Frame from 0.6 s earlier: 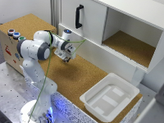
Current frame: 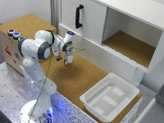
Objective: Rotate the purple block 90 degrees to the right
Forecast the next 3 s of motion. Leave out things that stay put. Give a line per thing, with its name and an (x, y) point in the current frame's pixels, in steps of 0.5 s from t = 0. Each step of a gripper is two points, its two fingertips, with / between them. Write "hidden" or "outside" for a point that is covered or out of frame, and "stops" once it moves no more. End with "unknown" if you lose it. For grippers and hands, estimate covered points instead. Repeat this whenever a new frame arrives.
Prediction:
purple block: (66, 62) (67, 63) (68, 64) (69, 65) stops
gripper: (67, 60)/(66, 58) (68, 60)/(69, 58) (70, 63)/(71, 61) (68, 63)/(70, 61) (64, 60)/(68, 55) (63, 59)/(62, 53) (66, 62)/(60, 57)

